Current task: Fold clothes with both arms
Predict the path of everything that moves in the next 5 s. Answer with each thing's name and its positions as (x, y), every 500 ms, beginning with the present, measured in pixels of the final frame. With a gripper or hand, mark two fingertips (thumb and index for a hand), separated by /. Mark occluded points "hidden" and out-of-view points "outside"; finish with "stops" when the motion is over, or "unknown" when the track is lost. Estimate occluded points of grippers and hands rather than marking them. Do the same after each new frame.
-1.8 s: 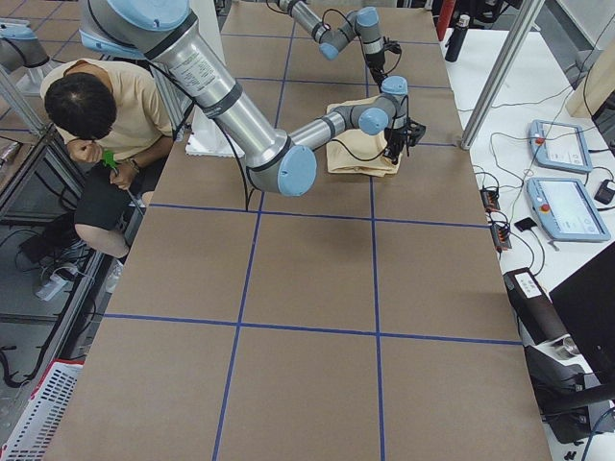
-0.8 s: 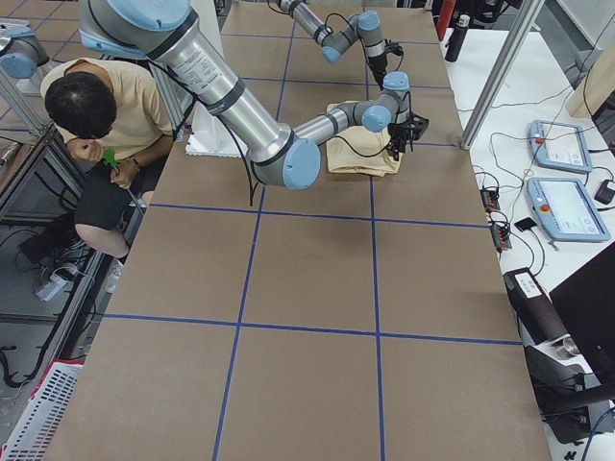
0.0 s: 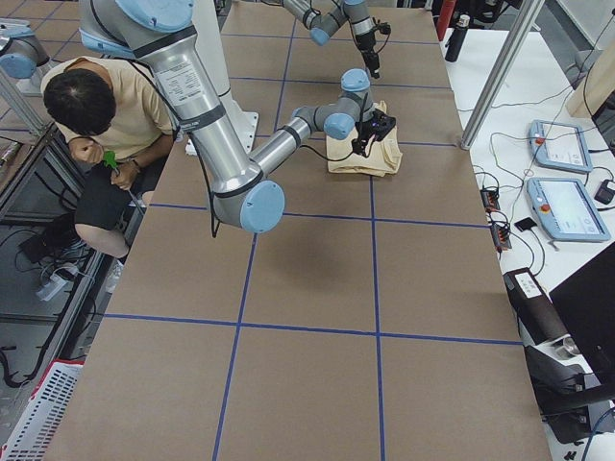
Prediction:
pale yellow shirt: (363, 138) (363, 138) (363, 138) (363, 138) (363, 138) (363, 138) (360, 140) (353, 143) (347, 146) (326, 151) (307, 156)
green-handled reacher tool: (123, 184) (123, 184) (123, 184) (123, 185) (123, 185) (123, 186) (119, 193) (113, 206) (106, 219) (114, 209) (123, 196)
hand on the left: (101, 148)/(100, 157) (101, 148)/(100, 156) (101, 147)/(101, 156) (101, 147)/(101, 155) (102, 146)/(102, 155) (103, 145)/(103, 154) (108, 140)/(109, 150) (117, 132)/(118, 143) (126, 123)/(127, 136) stops
robot's left gripper: (374, 77)/(377, 79) (372, 74)/(374, 76) (374, 73)/(376, 75) (375, 72)/(377, 74) (375, 72)/(377, 74) (376, 72)/(378, 74) (376, 72)/(378, 74) (376, 72)/(378, 74) (375, 72)/(376, 74) (362, 72)/(364, 73) (343, 78)/(345, 80)
robot's right gripper: (380, 139)/(365, 156) (360, 149)/(343, 163) (344, 158)/(327, 171) (339, 160)/(324, 171) (340, 161)/(327, 171) (343, 162)/(330, 172) (343, 164)/(332, 172) (338, 167)/(337, 168) (312, 168)/(311, 168) (263, 156)/(262, 156) (254, 152)/(245, 160)

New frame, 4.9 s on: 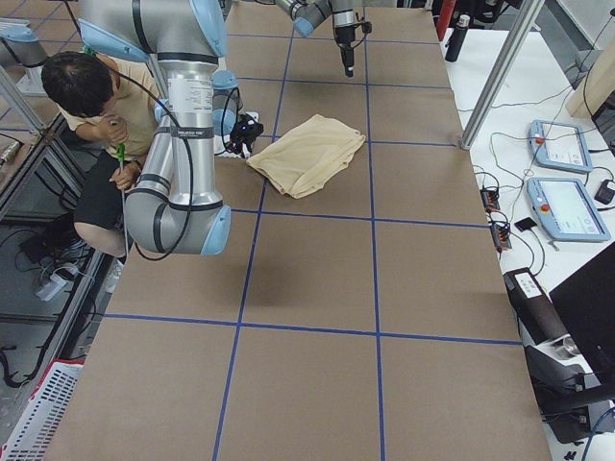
pale yellow shirt: (307, 156) (307, 156) (307, 156) (307, 156) (307, 156) (308, 155) (322, 144) (337, 134) (347, 127) stops
hand on the left: (123, 125)/(125, 136) (120, 128)/(121, 140) (117, 132)/(117, 143) (113, 135)/(113, 146) (108, 138)/(109, 147) (106, 139)/(107, 147) (103, 132)/(106, 142) (101, 125)/(105, 137) (104, 121)/(108, 133) stops
hand on the right: (114, 174)/(116, 185) (114, 175)/(116, 186) (113, 175)/(116, 187) (113, 175)/(115, 187) (113, 175)/(115, 187) (114, 174)/(116, 187) (118, 177)/(121, 189) (122, 179)/(126, 192) (123, 182)/(126, 194) stops
robot's left gripper: (347, 76)/(350, 78) (324, 92)/(326, 96) (317, 106)/(318, 111) (318, 111)/(319, 115) (318, 114)/(319, 118) (316, 117)/(317, 119) (318, 116)/(318, 117) (355, 100)/(355, 100) (389, 96)/(389, 97) (390, 82)/(390, 86) (382, 72)/(382, 76)
robot's right gripper: (250, 153)/(245, 158) (288, 144)/(270, 158) (333, 136)/(314, 150) (340, 139)/(321, 153) (341, 142)/(322, 156) (341, 144)/(322, 157) (341, 144)/(323, 158) (344, 146)/(325, 160) (342, 139)/(324, 153) (326, 130)/(310, 144) (313, 127)/(297, 140)

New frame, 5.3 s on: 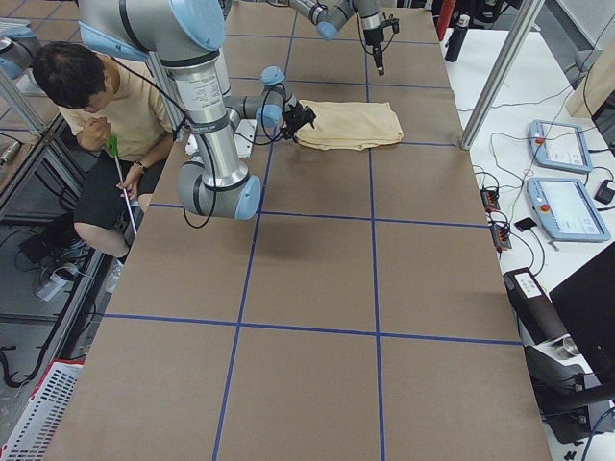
pale yellow shirt: (349, 126) (349, 126) (349, 126) (349, 126) (348, 126) (347, 127) (345, 127) (340, 128) stops
hand on the left: (105, 123)/(108, 134) (104, 125)/(107, 135) (100, 132)/(101, 142) (95, 140)/(94, 150) (93, 144)/(93, 154) (92, 148)/(93, 159) (91, 153)/(94, 164) (95, 162)/(99, 169) (97, 167)/(102, 173) stops
hand on the right: (120, 184)/(124, 196) (119, 185)/(123, 198) (119, 183)/(123, 195) (119, 180)/(122, 192) (112, 168)/(114, 182) (106, 157)/(106, 172) (101, 150)/(100, 166) (101, 152)/(101, 168) (102, 154)/(102, 170) (104, 156)/(103, 170) (106, 157)/(103, 170)
robot's left gripper: (382, 72)/(382, 76) (382, 71)/(382, 75) (381, 70)/(381, 74) (381, 69)/(381, 73) (381, 68)/(381, 72) (380, 67)/(380, 71) (362, 69)/(364, 71) (323, 87)/(328, 88) (299, 97)/(305, 98) (289, 102)/(294, 104) (286, 105)/(291, 107)
robot's right gripper: (313, 129)/(297, 142) (313, 131)/(298, 143) (313, 133)/(298, 144) (311, 135)/(301, 143) (307, 139)/(306, 139) (307, 138)/(306, 138) (297, 136)/(296, 136) (291, 138)/(290, 139) stops

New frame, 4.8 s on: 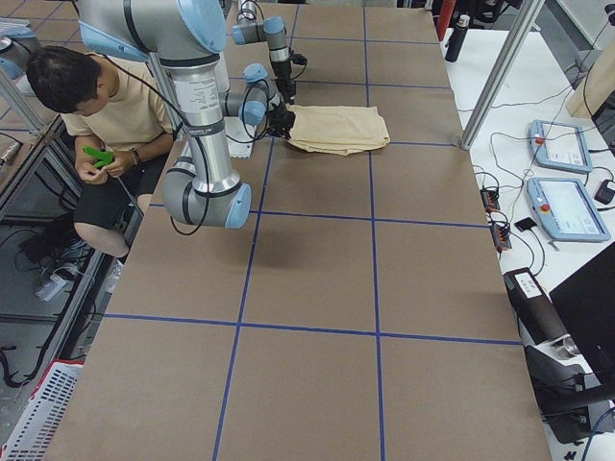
pale yellow shirt: (336, 129) (336, 129) (336, 129) (334, 128) (331, 128) (328, 127) (336, 130) (341, 130) (346, 129) (350, 129) (352, 128)
hand on the left: (99, 168)/(105, 174) (96, 163)/(103, 171) (93, 158)/(100, 168) (93, 161)/(101, 171) (93, 166)/(102, 176) (94, 170)/(104, 181) (91, 172)/(99, 184) (79, 161)/(82, 170) (65, 144)/(61, 150) (50, 128)/(41, 130) (75, 143)/(73, 150)
robot's left gripper: (287, 104)/(293, 106) (286, 107)/(290, 109) (288, 108)/(288, 108) (286, 105)/(286, 105) (279, 98)/(279, 98) (277, 91)/(277, 91) (311, 86)/(311, 86) (337, 91)/(337, 91) (359, 89)/(359, 89) (367, 94)/(367, 94) (379, 91)/(382, 92)
robot's right gripper: (290, 138)/(289, 139) (290, 139)/(289, 139) (290, 138)/(289, 139) (289, 136)/(288, 137) (284, 131)/(283, 132) (286, 125)/(285, 125) (321, 121)/(320, 122) (350, 126)/(349, 127) (367, 129)/(366, 129) (373, 131)/(372, 132) (396, 136)/(387, 144)

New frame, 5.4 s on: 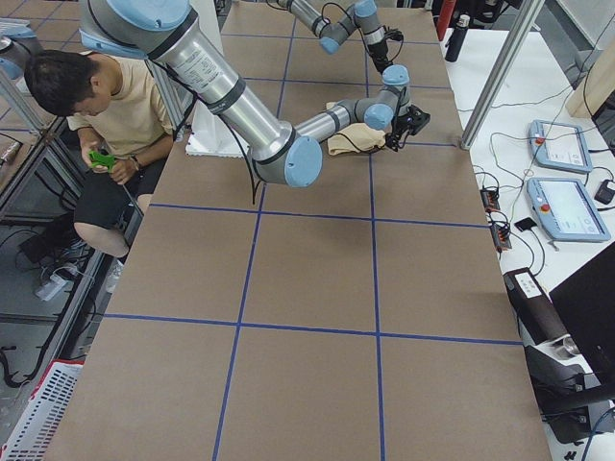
green-handled reacher tool: (117, 181) (112, 191) (108, 200) (108, 200) (108, 200) (108, 200) (109, 198) stops
hand on the right: (111, 166)/(111, 177) (113, 172)/(113, 184) (114, 178)/(114, 190) outside outside (117, 175)/(117, 187) stops
robot's left gripper: (387, 81)/(392, 83) (385, 58)/(386, 62) (381, 20)/(377, 25) outside/(369, 0) outside outside outside outside stops
robot's right gripper: (411, 136)/(396, 151) (418, 173)/(408, 192) (417, 243)/(418, 270) (392, 291)/(395, 325) (382, 294)/(383, 328) (368, 298)/(369, 333) (347, 291)/(348, 325) (340, 286)/(340, 320) (339, 286)/(340, 319) (340, 279)/(341, 313) (342, 277)/(344, 310)

